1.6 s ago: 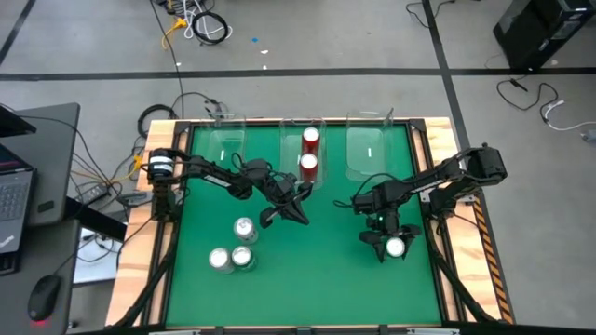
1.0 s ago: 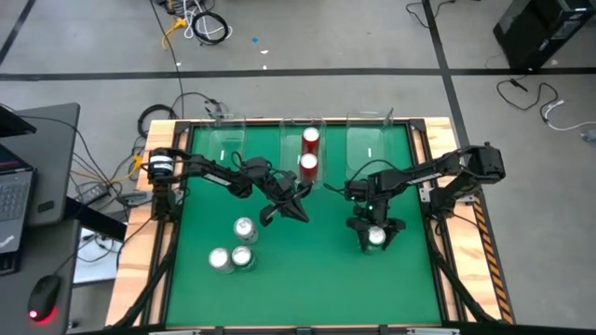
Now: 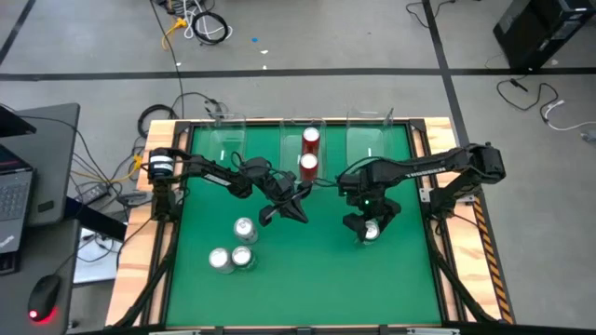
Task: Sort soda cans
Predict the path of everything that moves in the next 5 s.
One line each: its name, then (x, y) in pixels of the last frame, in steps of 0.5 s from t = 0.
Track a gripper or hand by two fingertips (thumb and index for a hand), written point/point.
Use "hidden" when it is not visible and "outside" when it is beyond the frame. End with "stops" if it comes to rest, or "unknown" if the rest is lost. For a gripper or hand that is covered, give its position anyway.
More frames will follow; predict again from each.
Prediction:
green soda can: (368, 233) hidden hidden hidden hidden (373, 119) (369, 128) (367, 130) (365, 132) stops
robot's left gripper: (307, 222)/(307, 222) (307, 222)/(307, 222) (303, 214)/(302, 214) (279, 185)/(278, 185) (272, 162)/(272, 163) (277, 157)/(277, 157) (285, 169)/(285, 169) (281, 172)/(281, 172) (284, 168)/(284, 169) (259, 186)/(259, 186) (243, 213)/(244, 219)
robot's right gripper: (361, 243)/(378, 234) (359, 242)/(374, 227) (360, 239)/(371, 223) (354, 220)/(364, 204) (350, 145)/(364, 132) (359, 125)/(373, 116) (361, 131)/(374, 123) (360, 140)/(373, 133) (353, 134)/(367, 123) (348, 127)/(358, 117) (334, 155)/(341, 142)

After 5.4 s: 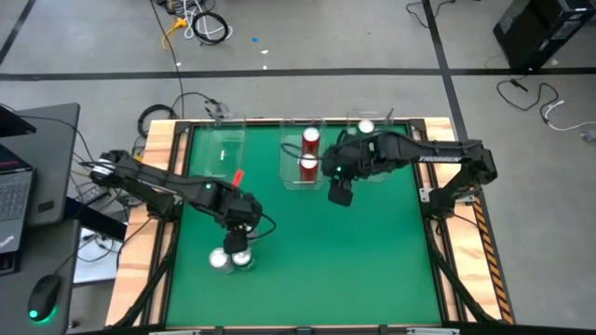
silver soda can: (246, 231) (246, 231) (246, 231) (246, 231) (246, 231) (246, 231) (246, 231) (246, 231) (248, 218) (242, 178) (227, 131)
robot's left gripper: (241, 220)/(243, 236) (237, 212)/(240, 235) (239, 216)/(242, 239) (242, 212)/(248, 234) (244, 210)/(249, 233) (242, 214)/(246, 237) (240, 214)/(244, 237) (250, 217)/(252, 238) (252, 204)/(255, 222) (245, 147)/(251, 166) (221, 115)/(232, 128)
robot's right gripper: (330, 182)/(334, 167) (329, 188)/(332, 175) (329, 188)/(332, 175) (329, 188)/(332, 176) (329, 190)/(331, 178) (329, 191)/(331, 181) stops

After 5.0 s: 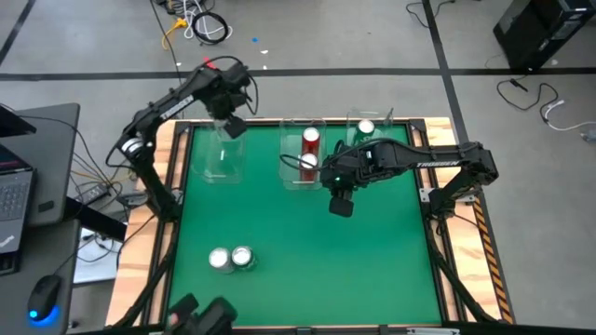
human hand: (194, 328)/(173, 317) (218, 312)/(198, 299) (219, 310)/(199, 296) (217, 310)/(198, 295) (219, 313)/(198, 298) (221, 316)/(198, 299) (226, 330)/(201, 317) outside outside outside outside
robot's left gripper: (222, 116)/(232, 128) (235, 121)/(245, 133) (235, 124)/(245, 134) (230, 123)/(243, 137) (227, 125)/(238, 138) (224, 118)/(235, 135) (243, 95)/(255, 112) (264, 104)/(269, 115) (269, 147)/(269, 148) (263, 191)/(263, 191) (258, 214)/(258, 214)
robot's right gripper: (330, 192)/(332, 183) (332, 196)/(333, 188) (332, 198)/(333, 190) (332, 198)/(333, 190) (329, 198)/(330, 190) (329, 198)/(330, 190) (331, 195)/(331, 187) (323, 200)/(323, 199) (305, 206)/(305, 206) (292, 215)/(292, 214) (271, 241)/(270, 231)

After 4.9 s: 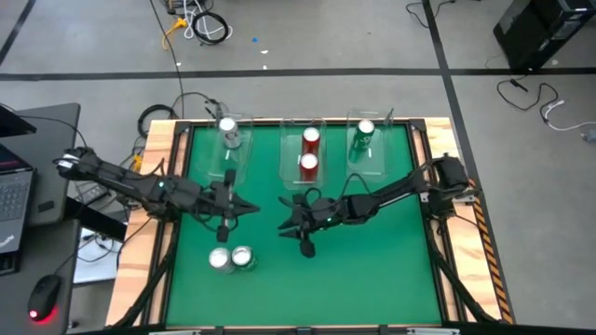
green soda can: (244, 259) (244, 259) (244, 259) (238, 256) (239, 256) (255, 239) (303, 189) (342, 163) (363, 152) (368, 150) (368, 151)
robot's left gripper: (260, 209)/(260, 209) (255, 218)/(255, 218) (255, 213)/(255, 213) (256, 212)/(256, 212) (256, 212)/(256, 212) (256, 204)/(256, 204) (255, 198)/(255, 198) stops
robot's right gripper: (278, 235)/(277, 229) (261, 255)/(259, 233) (247, 265)/(243, 243) (238, 270)/(234, 248) (238, 268)/(234, 249) (256, 246)/(254, 226) (305, 196)/(310, 176) (343, 160)/(359, 148) (355, 151)/(371, 145) stops

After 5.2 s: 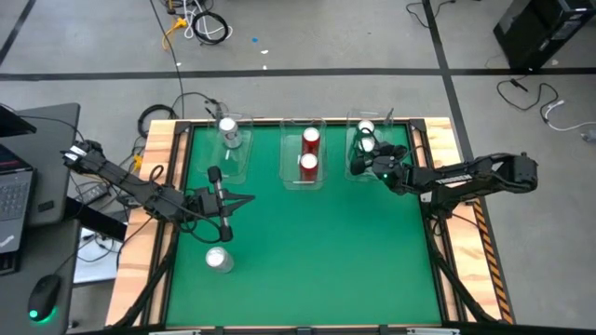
robot's left gripper: (254, 197)/(254, 197) (255, 200)/(256, 200) (250, 234)/(250, 234) (229, 252)/(229, 254) (216, 248)/(219, 264) (214, 242)/(218, 263) (211, 242)/(215, 263) (212, 243)/(216, 265) (215, 248)/(221, 269) (209, 240)/(218, 265) (208, 241)/(216, 266)
robot's right gripper: (355, 147)/(375, 142) (351, 146)/(369, 138) (337, 151)/(350, 141) (335, 164)/(344, 154) (333, 168)/(342, 157) (333, 169)/(342, 159) stops

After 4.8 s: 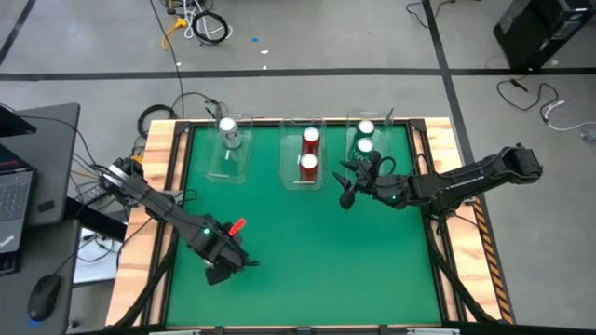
silver soda can: (220, 260) (220, 260) (221, 256) (237, 204) (232, 184) (226, 165) (224, 158) (226, 159) (226, 161) (228, 159) (233, 154)
robot's left gripper: (207, 241)/(216, 266) (215, 247)/(221, 270) (215, 243)/(221, 261) (231, 189)/(239, 207) (218, 135)/(230, 149) (216, 150)/(227, 161) (220, 152)/(230, 163) (222, 155)/(232, 166) (219, 150)/(233, 165) (216, 149)/(229, 164) (219, 145)/(233, 160)

